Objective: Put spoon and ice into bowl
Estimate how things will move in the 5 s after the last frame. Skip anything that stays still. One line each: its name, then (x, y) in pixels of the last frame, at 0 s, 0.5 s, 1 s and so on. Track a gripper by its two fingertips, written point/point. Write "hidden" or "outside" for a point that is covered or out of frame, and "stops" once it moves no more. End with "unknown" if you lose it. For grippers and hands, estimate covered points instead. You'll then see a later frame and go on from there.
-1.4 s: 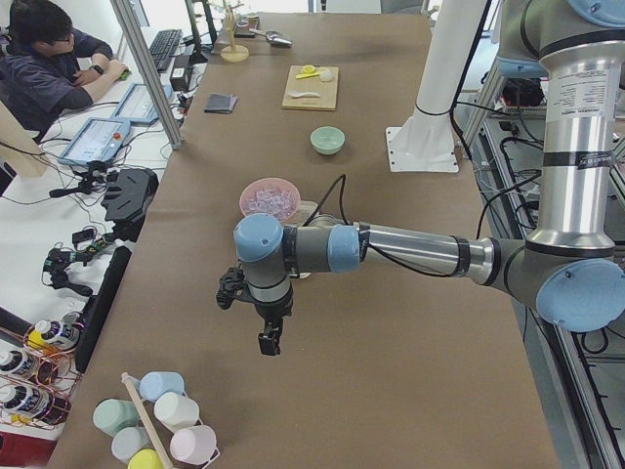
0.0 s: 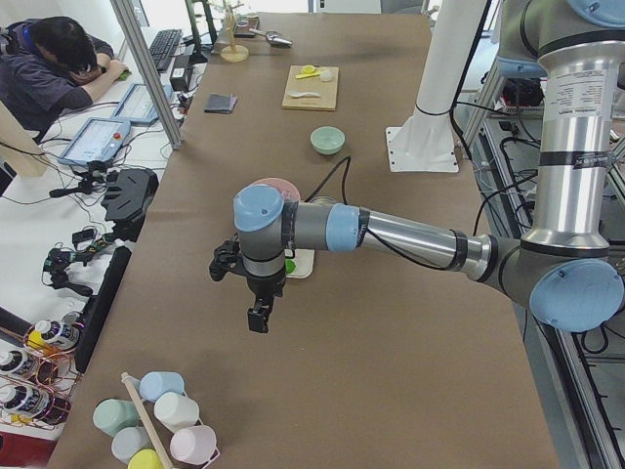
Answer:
robot's left gripper: (250, 319)/(267, 288) (219, 307)/(244, 281) (210, 301)/(236, 276) (214, 264)/(238, 241) (238, 222)/(258, 201) (256, 199)/(272, 180) (265, 198)/(279, 180) (270, 202)/(280, 188) (271, 204)/(279, 193) (271, 206)/(278, 195) (272, 202)/(275, 197)
robot's right gripper: (320, 5)/outside outside outside outside (300, 27)/(295, 19) (301, 48)/(299, 40) (302, 58)/(301, 48) stops

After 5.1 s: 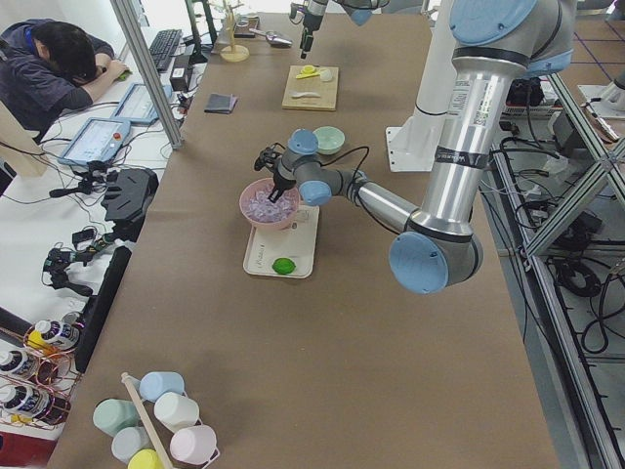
robot's left gripper: (272, 202)/(275, 198) (273, 196)/(273, 196) (269, 200)/(278, 189) (261, 207)/(274, 192) (254, 213)/(266, 198) (252, 213)/(263, 198) (253, 213)/(264, 199) (257, 213)/(268, 198) (258, 212)/(266, 201) (261, 207)/(264, 202) (263, 201)/(263, 201)

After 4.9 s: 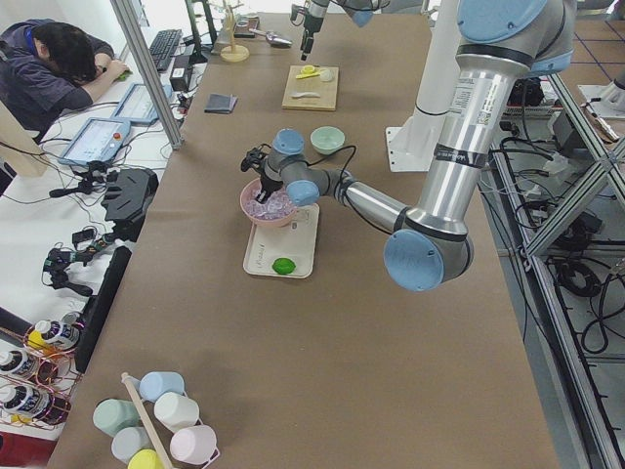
clear ice cube: (266, 208) (266, 208) (266, 208) (266, 208) (266, 208) (266, 208) (267, 203) (271, 178) (284, 162) (304, 155) (325, 147)
robot's left gripper: (262, 202)/(263, 201) (263, 200)/(264, 199) (260, 206)/(270, 193) (260, 214)/(272, 198) (263, 213)/(272, 199) (265, 212)/(271, 202) (267, 208)/(270, 203) (271, 185)/(274, 179) (284, 150)/(285, 144) (314, 141)/(316, 135) (330, 142)/(331, 136)

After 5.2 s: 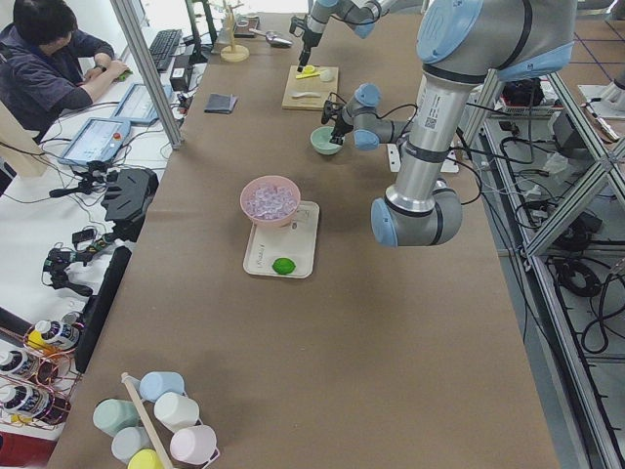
robot's left gripper: (331, 142)/(332, 136) (330, 136)/(333, 123) (309, 131)/(313, 116) (272, 171)/(281, 155) (256, 229)/(272, 211) (254, 238)/(273, 217) stops
robot's right gripper: (299, 72)/(300, 61) (299, 74)/(300, 63) (297, 79)/(299, 68) (303, 85)/(304, 74) (309, 91)/(309, 80) (311, 95)/(312, 87) (312, 96)/(312, 90) stops

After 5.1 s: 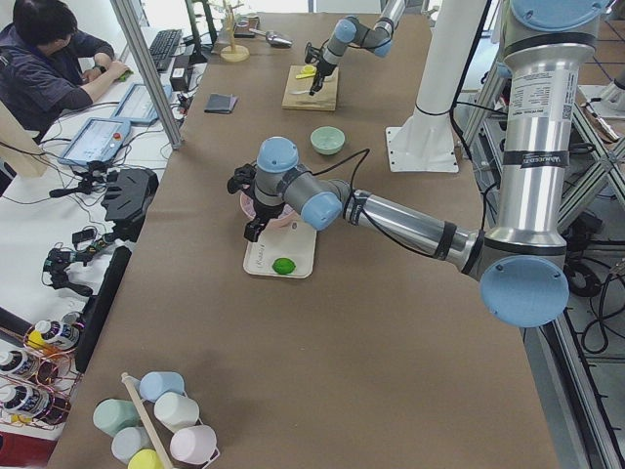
white spoon: (302, 92) (305, 101) (310, 112) (322, 123) (334, 138) stops
robot's left gripper: (254, 239)/(274, 218) (254, 240)/(273, 219) (254, 241)/(273, 220) (255, 246)/(273, 225) (255, 252)/(273, 229) (255, 255)/(272, 232) (254, 272)/(267, 244) (269, 323)/(274, 289) (286, 343)/(289, 308) (297, 343)/(297, 308) (300, 335)/(300, 300)
robot's right gripper: (311, 95)/(311, 93) (315, 103)/(314, 100) (321, 112)/(319, 109) (333, 123)/(331, 120) (339, 132)/(332, 123) (316, 116)/(308, 101) (282, 77)/(280, 66) (278, 42)/(276, 30) (291, 26)/(288, 16) (310, 21)/(308, 11) (315, 12)/(315, 3)

